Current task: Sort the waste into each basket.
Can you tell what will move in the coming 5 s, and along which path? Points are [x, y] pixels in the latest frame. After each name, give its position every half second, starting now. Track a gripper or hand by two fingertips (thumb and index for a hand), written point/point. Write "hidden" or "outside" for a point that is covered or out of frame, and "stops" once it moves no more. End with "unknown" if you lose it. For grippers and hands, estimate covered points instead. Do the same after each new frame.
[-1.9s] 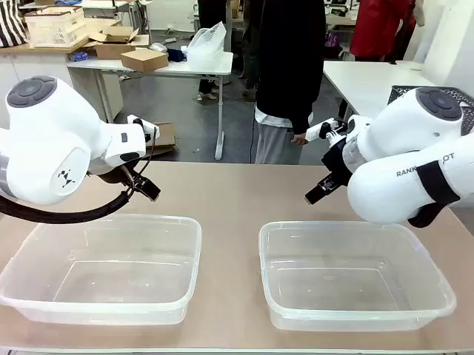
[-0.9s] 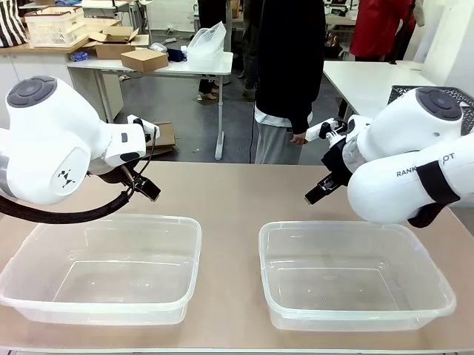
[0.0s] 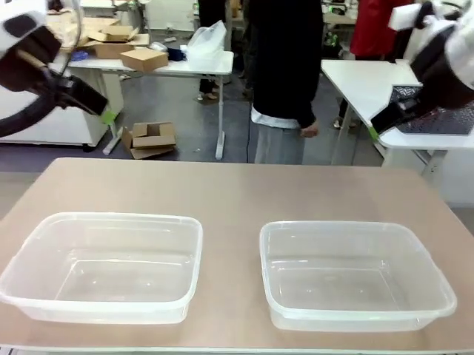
dark gray perforated basket: [433, 110] [433, 110] [431, 111] [400, 121] [390, 150] [390, 169] [395, 177] [398, 184] stops
crushed red can: hidden hidden [420, 118] [390, 135] [403, 168] [415, 186] [421, 191] [425, 195] [425, 195] [424, 192] [422, 193]
crushed black can: hidden hidden hidden [407, 118] hidden hidden hidden [394, 178] hidden hidden hidden
dented red can with silver top: hidden hidden [432, 113] [397, 121] [403, 149] [407, 168] [403, 177] [400, 185] hidden [400, 170] hidden
hand on the left: [316, 132]/[304, 135] [363, 91]/[364, 100] [401, 92]/[398, 104] [371, 109]/[368, 120] [393, 137]/[394, 152] [378, 145]/[379, 161] [328, 140]/[328, 152] [305, 125]/[305, 135] [385, 147]/[394, 161] [406, 162]/[407, 179] outside
hand on the right: outside [384, 74]/[393, 72] [461, 96]/[472, 98] [421, 103]/[430, 99] [382, 111]/[390, 112] [360, 121]/[367, 125] [349, 132]/[356, 136] [353, 134]/[360, 136] outside [413, 152]/[422, 163] outside
robot's left gripper: [106, 121]/[69, 106] [114, 123]/[85, 116] [31, 73]/[51, 110] [21, 56]/[47, 105] [21, 59]/[46, 106] [22, 60]/[46, 106] [21, 60]/[46, 106] [21, 85]/[36, 123] outside outside outside
robot's right gripper: [411, 117]/[371, 131] [406, 117]/[369, 120] [454, 114]/[450, 75] [457, 116]/[459, 71] [461, 117]/[462, 73] [460, 117]/[461, 72] [461, 117]/[462, 72] [431, 123]/[424, 82] [284, 196]/[249, 183] [269, 215]/[233, 207] [237, 250]/[196, 247]

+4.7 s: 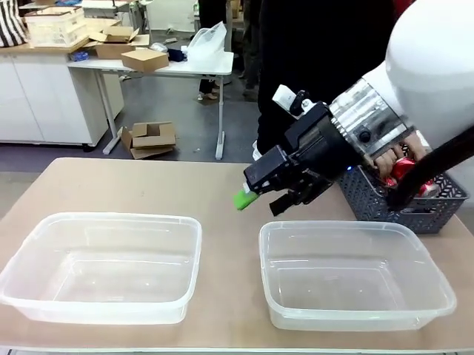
clear plastic bin: [104, 268] [104, 268] [104, 268] [104, 268] [104, 268] [104, 268] [104, 268] [104, 268] [108, 267] [105, 243] [106, 215]
crushed red can: [424, 189] [420, 195] [418, 200] hidden hidden hidden hidden hidden hidden hidden [403, 194]
dented red can with silver top: [400, 170] hidden hidden hidden hidden hidden hidden hidden hidden hidden [387, 176]
hand on the left: [401, 155]/[393, 169] outside outside outside outside outside outside outside outside outside [384, 152]/[379, 166]
hand on the right: [413, 152]/[422, 163] outside outside outside outside outside outside outside outside outside [390, 164]/[405, 181]
robot's left gripper: outside [4, 223]/outside [32, 231]/outside [57, 231]/[18, 235] [60, 237]/[21, 242] [64, 249]/[26, 253] [59, 259]/[39, 262] [58, 258]/[37, 262] [49, 262]/[47, 262] [49, 260]/[47, 260] [27, 194]/[26, 194]
robot's right gripper: [270, 213]/[235, 204] [214, 271]/[169, 272] [212, 280]/[167, 286] [211, 265]/[167, 265] [210, 267]/[166, 267] [212, 266]/[168, 266] [202, 272]/[183, 273] [198, 277]/[191, 277] [198, 276]/[195, 276] [200, 272]/[197, 272] [200, 221]/[197, 221]

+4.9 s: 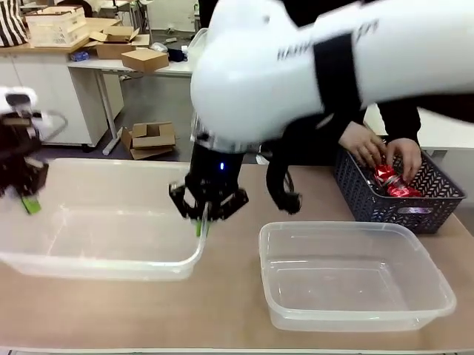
clear plastic bin: [101, 219] [126, 200] [150, 182] [196, 170] [222, 182] [224, 187] stops
crushed red can: [404, 194] [401, 193] [398, 193] [397, 191] [402, 187] [401, 186] [397, 183] [390, 184] [387, 183] [336, 157] [251, 116]
dented red can with silver top: [387, 176] [387, 177] [387, 177] [393, 176] hidden [425, 189] hidden hidden [392, 191] [389, 189] [385, 186]
hand on the left: [385, 152]/[380, 165] [382, 154]/[377, 168] [378, 156]/[375, 171] [393, 159]/[393, 176] [402, 155]/[400, 172] [397, 159]/[391, 172] [387, 163]/[384, 182] [381, 154]/[377, 169] [383, 152]/[380, 169] [341, 135]/[332, 153] [265, 105]/[245, 117]
hand on the right: [390, 164]/[406, 180] [392, 165]/[403, 182] [394, 165]/[400, 183] [404, 166]/[407, 178] outside outside [387, 164]/[416, 170] [387, 170]/[406, 170] [387, 168]/[401, 169] [384, 165]/[396, 170] [379, 167]/[388, 171]
robot's left gripper: [33, 217]/[31, 217] [23, 164]/[21, 164] [36, 177]/[35, 177] [126, 161]/[125, 162] [154, 171]/[153, 171] [154, 176]/[152, 176] stops
robot's right gripper: [200, 236]/[197, 236] [198, 196]/[196, 195] [214, 195]/[212, 194] [296, 182]/[293, 182] [318, 201]/[316, 201] [313, 202]/[310, 201] stops

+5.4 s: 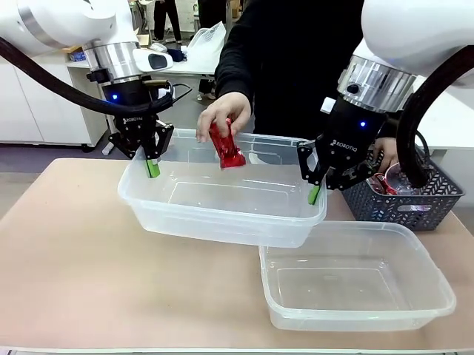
clear plastic bin: [224, 188] [224, 188] [224, 188] [224, 188] [224, 188] [224, 188] [224, 188] [224, 188] [224, 188] [224, 186] [240, 138]
crushed red can: [227, 144] [207, 206] [205, 207] [201, 207] [197, 207] [194, 208] [194, 208] [194, 208] [194, 208] [195, 206] [213, 158]
crushed black can: hidden [376, 167] hidden hidden [250, 194] [241, 210] [241, 211] [245, 214] [245, 214] [246, 212] [263, 161]
dented red can with silver top: [384, 186] [384, 186] [384, 186] [384, 175] [385, 165] [317, 101] [233, 145] [221, 184] [221, 184] [221, 183] [235, 135]
hand on the left: [233, 133]/[224, 136] [292, 103]/[284, 107] [337, 94]/[335, 111] [314, 92]/[311, 108] [292, 91]/[286, 106] [313, 93]/[309, 117] [247, 122]/[233, 147] [278, 126]/[281, 132] [228, 108]/[238, 129] [194, 92]/[191, 131] [191, 84]/[185, 127]
hand on the right: [374, 160]/[381, 172] [373, 158]/[380, 171] outside outside [378, 152]/[390, 166] outside outside outside [328, 95]/[319, 120] [315, 92]/[309, 136] [305, 84]/[306, 130]
robot's left gripper: [155, 176]/[153, 176] [155, 176]/[153, 176] [155, 176]/[153, 176] [155, 176]/[153, 176] [155, 176]/[153, 176] [155, 176]/[153, 176] [155, 176]/[153, 176] [155, 176]/[153, 176] [155, 176]/[153, 176] [155, 175]/[154, 175] [178, 136]/[177, 137]
robot's right gripper: [313, 203]/[311, 202] [313, 203]/[311, 202] [313, 203]/[311, 202] [313, 203]/[311, 202] [313, 203]/[311, 202] [313, 203]/[311, 202] [313, 203]/[311, 202] [313, 203]/[311, 202] [313, 203]/[311, 202] [312, 201]/[310, 200] [315, 148]/[313, 147]

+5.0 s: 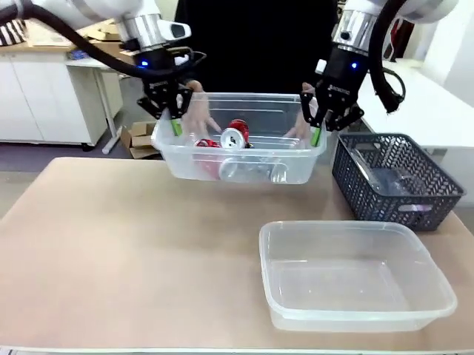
clear plastic bin: [240, 138] [240, 139] [240, 139] [241, 139] [241, 144] [241, 146] [242, 147] [242, 147] [240, 143] [225, 124] [159, 123]
crushed red can: [213, 158] [213, 158] [213, 158] [214, 158] [214, 162] [214, 164] [216, 166] [216, 165] [214, 162] [204, 138] [157, 127]
crushed black can: [263, 161] [261, 160] [261, 160] [261, 160] [261, 166] [261, 168] [261, 169] [261, 169] [259, 164] [238, 140] [159, 133]
dented red can with silver top: [235, 135] [235, 137] [235, 137] [235, 137] [236, 143] [236, 144] [236, 146] [236, 146] [235, 142] [221, 122] [163, 116]
hand on the left: [191, 84]/[185, 127] [198, 90]/[189, 131] [199, 90]/[189, 131] [199, 90]/[189, 131] [201, 95]/[194, 138] [199, 97]/[194, 139] [199, 99]/[195, 142] [199, 99]/[194, 141] [198, 98]/[190, 137] [182, 88]/[174, 121] [129, 92]/[123, 115]
hand on the right: [305, 84]/[306, 130] [303, 94]/[302, 141] [304, 94]/[303, 141] [304, 94]/[303, 141] [299, 104]/[298, 152] [299, 106]/[298, 155] [300, 109]/[297, 158] [298, 110]/[295, 156] [293, 106]/[294, 149] [273, 97]/[272, 135] [248, 89]/[238, 122]
robot's left gripper: [178, 136]/[177, 137] [184, 135]/[183, 135] [184, 134]/[183, 134] [192, 131]/[174, 134] [192, 135]/[176, 137] [188, 134]/[156, 139] [190, 135]/[157, 141] [189, 137]/[156, 142] [191, 95]/[159, 105] [150, 129]/[126, 144] [186, 137]/[159, 155]
robot's right gripper: [315, 148]/[313, 147] [310, 149]/[309, 148] [311, 146]/[309, 145] [320, 147]/[301, 141] [326, 152]/[307, 145] [337, 152]/[301, 138] [331, 148]/[296, 132] [331, 149]/[296, 133] [348, 133]/[311, 113] [452, 220]/[412, 198] [449, 216]/[408, 197]

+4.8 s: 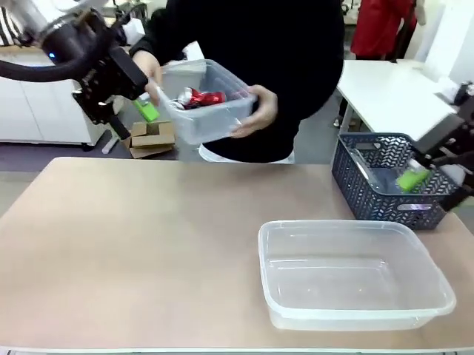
clear plastic bin: [204, 101] [90, 156] [65, 171] [64, 176] stops
crushed red can: [191, 109] [105, 155] [88, 166] stops
crushed black can: [210, 111] [84, 167] [60, 182] [60, 186] stops
dented red can with silver top: [201, 98] [106, 144] [86, 155] [84, 158] hidden [84, 158] stops
hand on the left: [159, 76]/[156, 102] [84, 115]/[74, 134] outside outside [280, 112]/[280, 124] [364, 156]/[357, 170] [409, 168]/[402, 183] [403, 168]/[398, 182] [376, 164]/[379, 181] [365, 160]/[366, 179] [386, 172]/[367, 184]
hand on the right: [248, 89]/[238, 122] outside outside [294, 116]/[286, 130] [312, 101]/[309, 112] [356, 124]/[362, 140] outside [366, 134]/[388, 152] [377, 139]/[400, 155] [388, 155]/[410, 165] [390, 175]/[407, 178]
robot's left gripper: [152, 122]/[128, 138] [298, 180]/[257, 200] [327, 200]/[281, 217] [307, 232]/[259, 241] [289, 308]/[237, 306] [291, 291]/[244, 293] [289, 279]/[244, 284] [267, 286]/[265, 286] [274, 284]/[259, 286] [271, 284]/[270, 284] [269, 268]/[268, 268]
robot's right gripper: [443, 212]/[403, 189] outside/[445, 217] outside/[452, 212] [470, 216]/[430, 209] [440, 238]/[401, 234] [430, 264]/[392, 262] [440, 266]/[399, 262] [423, 271]/[419, 270] [427, 271]/[425, 271] [426, 270]/[423, 270] [432, 263]/[429, 263]

